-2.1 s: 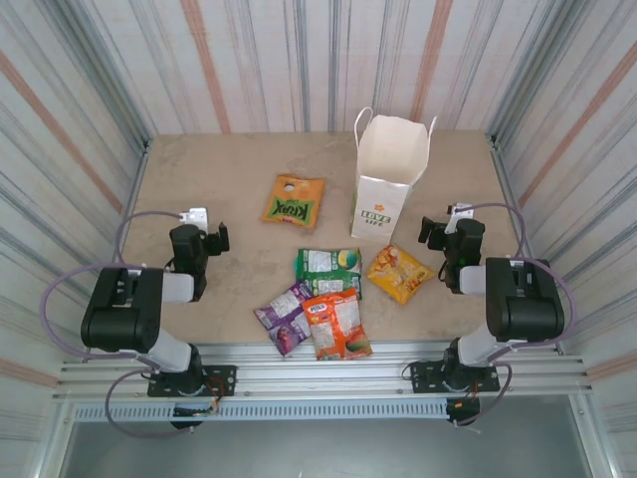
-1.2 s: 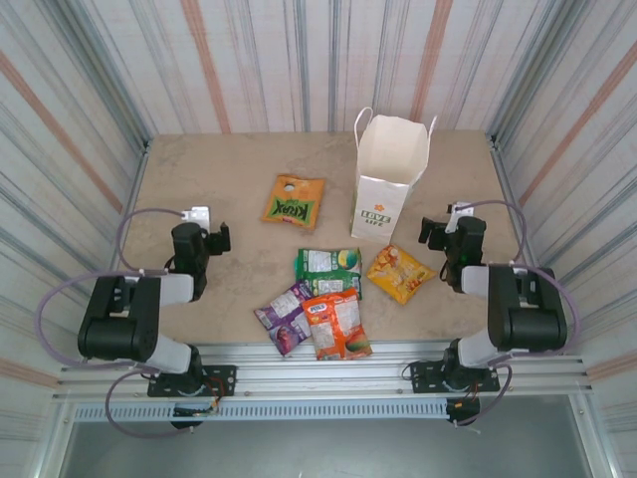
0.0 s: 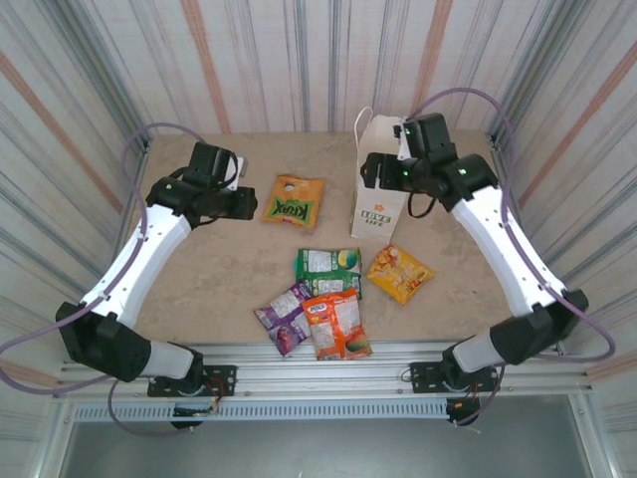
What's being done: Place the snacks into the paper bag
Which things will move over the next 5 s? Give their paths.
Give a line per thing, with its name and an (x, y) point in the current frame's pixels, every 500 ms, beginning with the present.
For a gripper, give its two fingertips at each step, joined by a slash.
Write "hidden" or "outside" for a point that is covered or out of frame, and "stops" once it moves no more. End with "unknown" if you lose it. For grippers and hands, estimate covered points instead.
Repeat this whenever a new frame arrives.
white printed paper bag: (387, 176) (387, 176) (388, 176) (408, 176) stops
robot's left gripper: (234, 203)/(255, 205) (235, 207)/(257, 208) (236, 207)/(257, 208) (237, 208)/(258, 208) (240, 210)/(260, 210) (242, 212)/(262, 213) (245, 210)/(265, 211) (247, 210)/(267, 210) (261, 208)/(279, 208) (275, 215)/(292, 215) (278, 213)/(295, 214)
robot's right gripper: (364, 172)/(401, 176) (349, 159)/(373, 160) (351, 159)/(354, 159) (385, 155)/(386, 155) (401, 167)/(401, 167) (402, 178)/(412, 169) (401, 180)/(418, 164) (401, 174)/(422, 159) (428, 161)/(454, 156) (428, 219)/(446, 229) (418, 277)/(432, 293)

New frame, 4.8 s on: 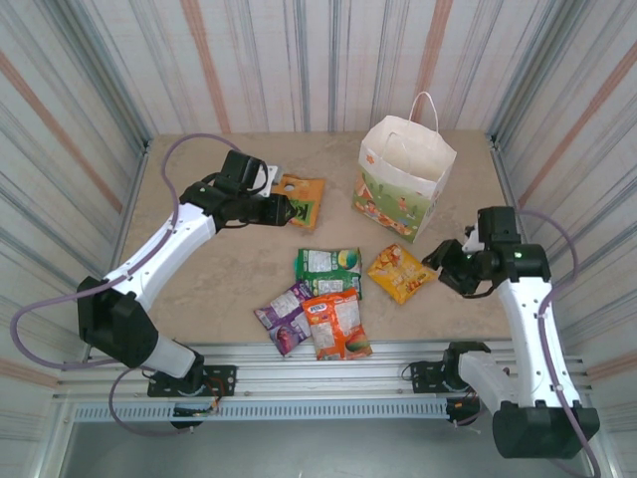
yellow snack packet: (400, 274) (400, 274) (401, 274) (404, 275) (411, 258) (427, 217) (453, 144) (441, 111) (427, 126) hidden hidden
robot's right gripper: (423, 262)/(438, 277) (413, 277)/(426, 293) (409, 283)/(417, 294) (417, 288)/(418, 289) (428, 274)/(428, 275) (443, 236)/(443, 237) (467, 169)/(467, 169) (456, 127)/(456, 127) (438, 144)/(438, 144) (426, 147)/(440, 150) (430, 155)/(445, 159)

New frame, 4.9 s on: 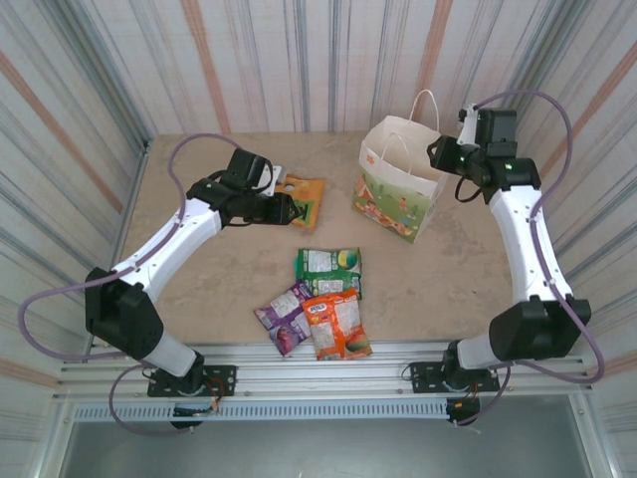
orange and white candy packet: (336, 325) (336, 325) (336, 325) (336, 325) (337, 326) (342, 315) (349, 296) (358, 277) (372, 262) (369, 259) (366, 256)
robot's left gripper: (280, 214)/(297, 214) (292, 221)/(307, 221) (288, 233)/(304, 233) (293, 251)/(307, 250) (295, 253)/(309, 252) (293, 255)/(307, 254) (288, 285)/(303, 286) (271, 305)/(288, 309) (268, 293)/(284, 298) (257, 265)/(274, 269) (289, 237)/(304, 244)
robot's right gripper: (428, 150)/(443, 154) (407, 206)/(422, 211) (387, 261)/(404, 266) (355, 302)/(373, 302) (347, 306)/(365, 306) (352, 296)/(352, 296) (363, 269)/(363, 269) (370, 257)/(370, 257) (378, 245)/(378, 245) stops

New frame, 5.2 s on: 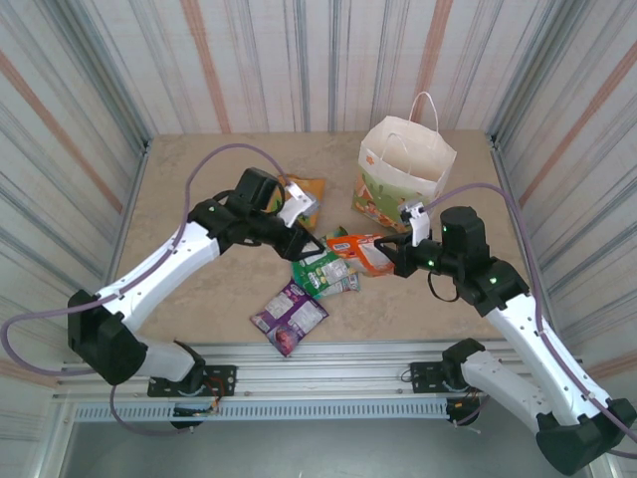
orange and white candy packet: (365, 255) (356, 255) (351, 253) (346, 255) (351, 252) (360, 238) (369, 225) (396, 159) (418, 118) (416, 136) (407, 169)
robot's left gripper: (312, 239)/(323, 250) (337, 239)/(343, 256) (343, 246)/(343, 248) (342, 248)/(342, 250) (343, 248)/(343, 250) (345, 240)/(345, 242) (322, 204)/(338, 225) (272, 199)/(300, 207) (272, 200)/(300, 207) (278, 205)/(304, 211) (280, 205)/(304, 211)
robot's right gripper: (376, 244)/(376, 244) (364, 244)/(364, 244) (361, 241)/(362, 241) (366, 263)/(376, 245) (365, 274)/(371, 254) (372, 261)/(374, 257) (384, 245)/(387, 241) (410, 172)/(414, 168) (431, 117)/(436, 115) (419, 139)/(423, 138) (411, 145)/(426, 141)

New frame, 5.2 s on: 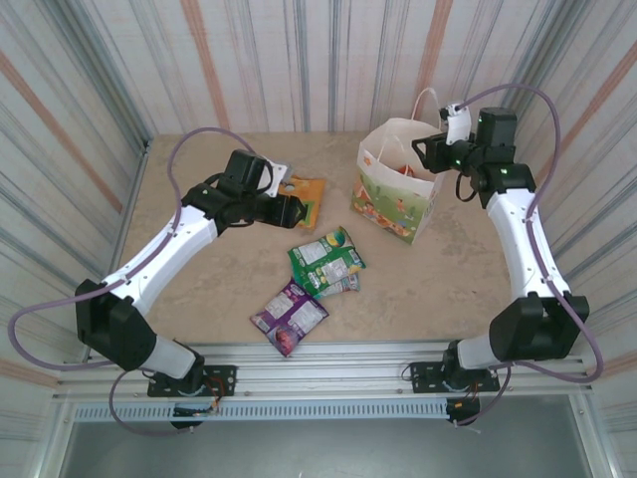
purple candy packet: (290, 318) (290, 318) (290, 318) (289, 317) (289, 317) (288, 315) (287, 312) (286, 309) (285, 310) (288, 308) (290, 299)
robot's left gripper: (281, 208)/(305, 213) (278, 243)/(300, 245) (268, 281)/(290, 280) (266, 306)/(289, 306) (263, 311)/(288, 314) (260, 299)/(283, 307) (260, 288)/(284, 291) (239, 318)/(259, 306) (248, 328)/(264, 314) (261, 313)/(266, 307) (265, 297)/(266, 296)
robot's right gripper: (413, 144)/(429, 140) (425, 174)/(443, 173) (399, 245)/(417, 247) (369, 289)/(388, 295) (347, 306)/(364, 312) (328, 305)/(346, 311) (318, 304)/(336, 307) (300, 298)/(316, 296) (304, 305)/(315, 303) (301, 305)/(312, 303) (300, 291)/(314, 290)

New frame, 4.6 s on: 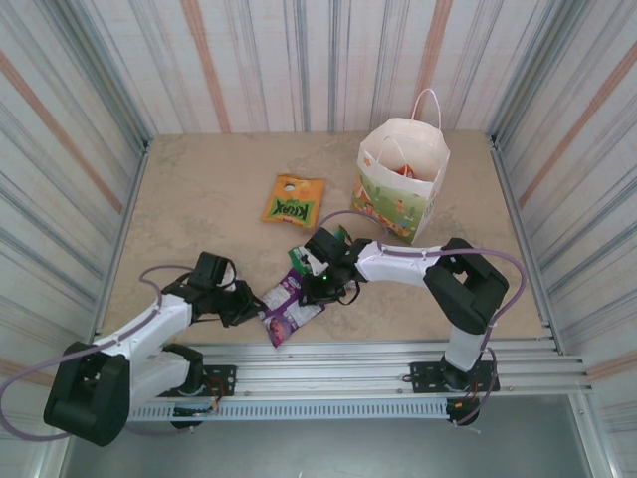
purple candy packet: (289, 307) (291, 297) (290, 275) (303, 260) (317, 246) (329, 233) (334, 233) (345, 221) (376, 161) (397, 133) (413, 115)
robot's left gripper: (263, 310)/(266, 307) (266, 290)/(266, 290) (274, 264)/(274, 264) (291, 243)/(291, 243) (304, 233)/(305, 233) (308, 224)/(308, 224) (312, 223)/(312, 223) (303, 212)/(311, 215) (270, 213)/(286, 209) stops
robot's right gripper: (301, 304)/(312, 303) (301, 284)/(314, 283) (317, 253)/(334, 251) (347, 255)/(363, 245) (355, 252)/(369, 238) (349, 253)/(356, 237) (353, 243)/(353, 240) (365, 232)/(366, 230) (394, 171)/(396, 169) (427, 111)/(429, 110) (427, 123)/(429, 122)

